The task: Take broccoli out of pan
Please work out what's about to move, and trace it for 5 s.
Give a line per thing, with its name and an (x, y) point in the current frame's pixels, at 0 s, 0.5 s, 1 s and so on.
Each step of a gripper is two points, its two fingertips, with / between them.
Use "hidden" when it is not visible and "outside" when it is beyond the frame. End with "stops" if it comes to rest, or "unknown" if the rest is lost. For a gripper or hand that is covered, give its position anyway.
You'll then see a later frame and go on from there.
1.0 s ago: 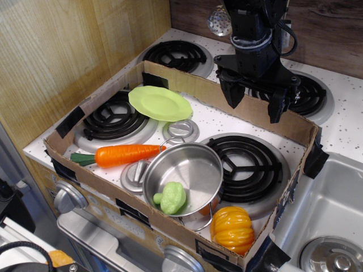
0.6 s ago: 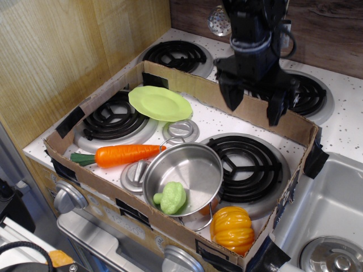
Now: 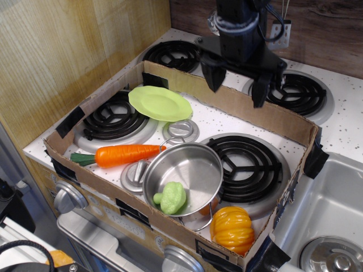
green toy broccoli: (171, 198) (171, 198) (171, 198) (171, 198) (171, 198) (171, 202) (170, 205) (166, 195) (171, 144) (126, 117) (106, 99)
black robot gripper: (214, 92)/(258, 107) (191, 111)/(235, 132) (167, 139)/(206, 161) (157, 157)/(197, 177) (147, 183)/(189, 202) (151, 197)/(192, 214) (156, 204)/(185, 216) (152, 194)/(180, 205) (157, 147)/(188, 152) (116, 119)/(141, 127) (98, 98)/(119, 109)

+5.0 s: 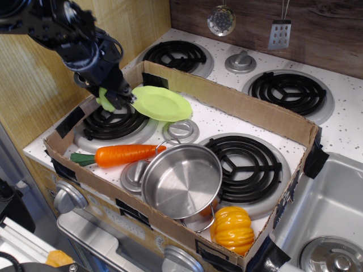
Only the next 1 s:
green toy broccoli: (106, 99) (110, 106) (114, 112)

